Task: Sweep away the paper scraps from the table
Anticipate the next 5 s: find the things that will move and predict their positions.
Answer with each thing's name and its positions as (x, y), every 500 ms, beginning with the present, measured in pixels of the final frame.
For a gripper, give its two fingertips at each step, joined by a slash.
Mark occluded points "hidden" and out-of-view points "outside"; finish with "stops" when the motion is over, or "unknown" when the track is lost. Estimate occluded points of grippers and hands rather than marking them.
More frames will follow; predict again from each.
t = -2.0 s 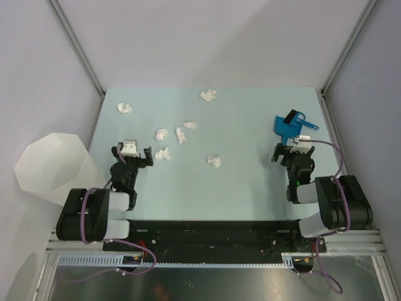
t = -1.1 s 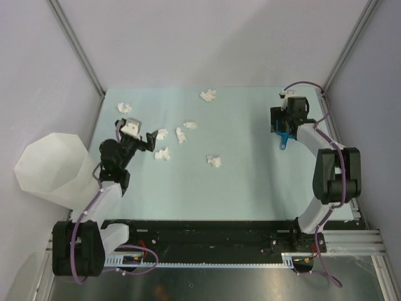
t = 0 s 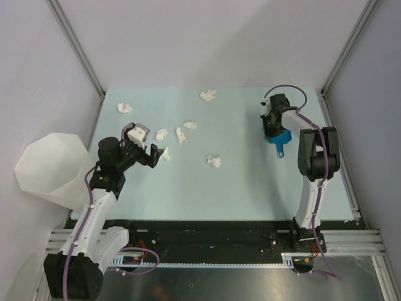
blue dustpan: (278, 137) (244, 148) (225, 147) stops
blue hand brush: hidden (288, 117) (288, 117) (288, 118) (287, 119) (284, 120) (271, 132) (247, 132) (210, 147) (199, 157) (200, 161)
robot's left gripper: (146, 139)/(163, 150) (147, 143)/(163, 153) (147, 145)/(163, 155) (145, 142)/(162, 153) (147, 142)/(163, 153) (147, 142)/(163, 153) (155, 143)/(170, 156) (190, 150)/(195, 171) (195, 147)/(193, 165) (195, 150)/(195, 153) (197, 153)/(197, 154)
robot's right gripper: (266, 138)/(266, 138) (233, 148)/(233, 148) (212, 146)/(217, 145) (241, 112)/(259, 112) (283, 125)/(301, 127) (290, 129)/(293, 129) (276, 144)/(277, 144) (253, 145)/(254, 145) (220, 161)/(220, 161) (210, 170)/(210, 170) (220, 154)/(235, 144)

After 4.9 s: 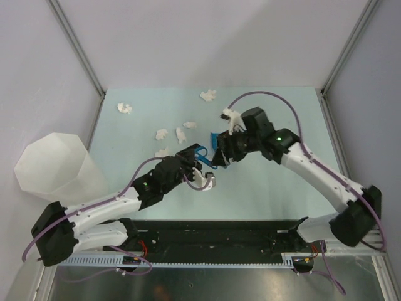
blue dustpan: (224, 147) (224, 147) (224, 147) (224, 147) (224, 147) (224, 147) (224, 147) (224, 147) (234, 147) (232, 134) (168, 82)
blue hand brush: (199, 156) (202, 177) (204, 186) (213, 181) (275, 138) (282, 138) (278, 138) (276, 138) (276, 138) (272, 135) (225, 133)
robot's left gripper: (194, 151)/(195, 152) (205, 178)/(205, 179) (208, 188)/(208, 189) (207, 178)/(207, 199) (214, 145)/(224, 158) (220, 154)/(232, 162) (220, 151)/(230, 156) (221, 155)/(231, 160) (227, 159)/(230, 161) (227, 151)/(227, 151) (159, 106)/(159, 106)
robot's right gripper: (212, 163)/(223, 156) (231, 168)/(238, 149) (211, 187)/(213, 173) (211, 172)/(212, 171) (278, 129)/(279, 129) (287, 129)/(288, 129) (284, 130)/(284, 130) (282, 129)/(283, 129) (282, 130)/(282, 130) (284, 127)/(285, 127) (235, 125)/(235, 124)

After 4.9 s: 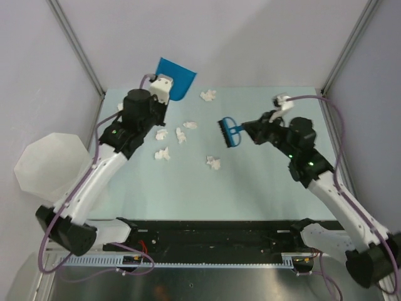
blue dustpan: (174, 82) (129, 80) (134, 94) (154, 128) (175, 169) (185, 182) (186, 178) (177, 172) (174, 165) (178, 161) (176, 138)
blue hand brush: (234, 131) (157, 147) (179, 146) (200, 137) (221, 145) (214, 160) (211, 152) (216, 138) (200, 146) (189, 146) (207, 124)
crumpled white paper scrap: (162, 154) (162, 154) (180, 150) (191, 147) (193, 147) (193, 147) (193, 147) (193, 147) (184, 152) (179, 155) (175, 134)
crumpled white paper scrap: (214, 163) (214, 163) (214, 163) (214, 163) (214, 163) (201, 173) (188, 179) (176, 174) (172, 166) (175, 161) (171, 140)
robot's left gripper: (164, 106)/(164, 107) (118, 109)/(118, 109) (120, 121)/(120, 121) (140, 145)/(140, 145) (160, 186)/(160, 186) (168, 190)/(168, 190) (170, 187)/(170, 187) (158, 184)/(158, 184) (157, 175)/(157, 175) (160, 173)/(160, 174) (165, 159)/(165, 159)
robot's right gripper: (243, 124)/(244, 123) (166, 136)/(166, 136) (179, 141)/(179, 141) (200, 126)/(200, 126) (232, 133)/(232, 133) (212, 150)/(213, 149) (208, 144)/(208, 144) (219, 123)/(219, 123) (198, 135)/(199, 134) (186, 140)/(187, 140) (209, 117)/(210, 116)

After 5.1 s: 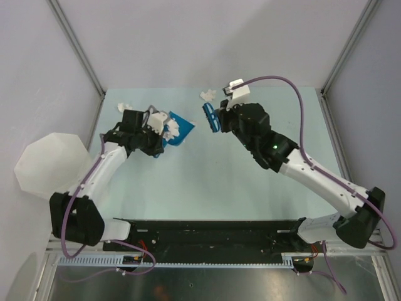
blue dustpan: (175, 130) (142, 107) (99, 104) (54, 117) (62, 125) (60, 124) (92, 108) (111, 109) (145, 125) (162, 151) (171, 163)
blue hand brush: (214, 117) (213, 135) (214, 147) (219, 153) (220, 154) (219, 154) (187, 132) (154, 125) (186, 139) (196, 144) (218, 127)
crumpled white paper scrap: (173, 126) (140, 106) (98, 102) (54, 120) hidden hidden hidden hidden hidden hidden hidden
crumpled white paper scrap: (169, 133) (137, 112) (98, 110) (56, 127) hidden hidden hidden hidden hidden hidden hidden
crumpled white paper scrap: hidden (162, 134) (162, 134) (162, 134) (162, 134) (162, 134) (162, 134) (162, 134) (189, 141) (195, 140) (195, 141)
crumpled white paper scrap: (180, 135) (180, 135) (180, 135) (180, 135) (180, 135) (180, 135) (180, 135) (180, 135) (197, 140) (202, 140) (202, 141)
robot's left gripper: (162, 150)/(162, 150) (138, 130)/(138, 130) (105, 128)/(105, 128) (73, 141)/(74, 141) (83, 145)/(83, 144) (81, 145)/(81, 145) (101, 131)/(102, 131) (110, 131)/(110, 131) (132, 146)/(132, 146) (145, 167)/(145, 167) (154, 172)/(154, 172)
robot's right gripper: (217, 110)/(218, 110) (215, 127)/(216, 126) (216, 138)/(217, 138) (220, 144)/(221, 144) (221, 145)/(222, 145) (222, 146)/(222, 146) (196, 121)/(197, 121) (159, 113)/(160, 113) (194, 132)/(194, 132) (204, 132)/(204, 132) (219, 120)/(220, 120)

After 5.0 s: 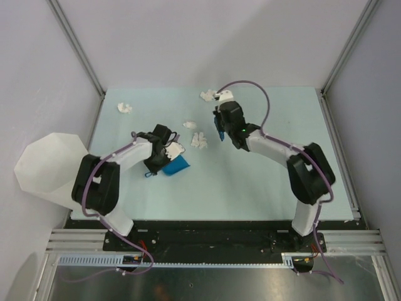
blue dustpan: (170, 164) (175, 155) (182, 149) (167, 118) (125, 115) (75, 122) (52, 125) (55, 117) (57, 109) (64, 103) (119, 105)
blue hand brush: (219, 126) (191, 138) (198, 131) (233, 121) (240, 126) (238, 136) (235, 139) (233, 137) (231, 134) (222, 120) (208, 82)
crumpled white paper scrap: (195, 140) (184, 151) (183, 153) (164, 125) (122, 123) (75, 131) (51, 137) hidden hidden hidden hidden
crumpled white paper scrap: (202, 140) (190, 151) (190, 152) (172, 123) (129, 121) (79, 128) (55, 134) hidden hidden hidden hidden
robot's left gripper: (154, 173)/(154, 173) (159, 165)/(159, 166) (166, 164)/(166, 164) (162, 137)/(162, 137) (117, 125)/(117, 125) (73, 137)/(73, 137) (73, 148)/(73, 148) (76, 146)/(76, 146) (70, 145)/(70, 145) (86, 127)/(86, 127) (118, 129)/(118, 129)
robot's right gripper: (220, 120)/(221, 119) (189, 131)/(190, 130) (196, 125)/(197, 125) (248, 105)/(249, 105) (247, 119)/(248, 119) (242, 128)/(243, 128) (239, 130)/(240, 130) (240, 131)/(241, 131) (239, 131)/(240, 131) (223, 113)/(224, 112) (209, 80)/(210, 80)

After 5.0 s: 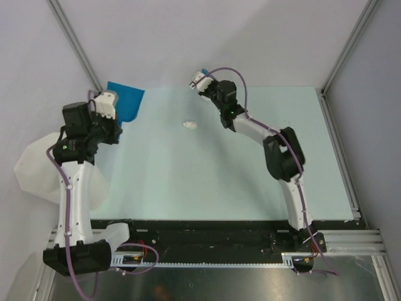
blue dustpan: (124, 105) (133, 111) (143, 123) (145, 138) (148, 148) (155, 160) (162, 160) (167, 160) (176, 149) (148, 132) (84, 117)
blue hand brush: (207, 78) (204, 102) (197, 134) (185, 115) (193, 136) (205, 131) (205, 135) (188, 151) (204, 136) (223, 128) (227, 136)
crumpled white paper scrap: (190, 125) (190, 125) (182, 132) (182, 132) hidden (186, 150) (186, 150) (172, 160) (173, 156) (151, 144) (101, 139)
crumpled white paper scrap: hidden hidden hidden (197, 142) hidden (197, 149) (196, 149) (179, 160) (179, 155) (151, 137) (90, 120)
robot's left gripper: (120, 130)/(120, 130) (124, 134)/(124, 134) (132, 145)/(132, 145) (131, 158)/(131, 158) (129, 165)/(129, 165) (141, 171)/(141, 171) (145, 167)/(145, 167) (147, 169)/(147, 169) (163, 165)/(163, 165) (156, 140)/(156, 140) (98, 126)/(98, 126)
robot's right gripper: (208, 78)/(209, 78) (205, 102)/(205, 101) (196, 138)/(196, 137) (186, 112)/(186, 112) (183, 136)/(183, 135) (198, 124)/(198, 124) (216, 129)/(216, 129) (178, 142)/(179, 141) (202, 124)/(202, 124) (234, 111)/(235, 111) (231, 123)/(232, 123)

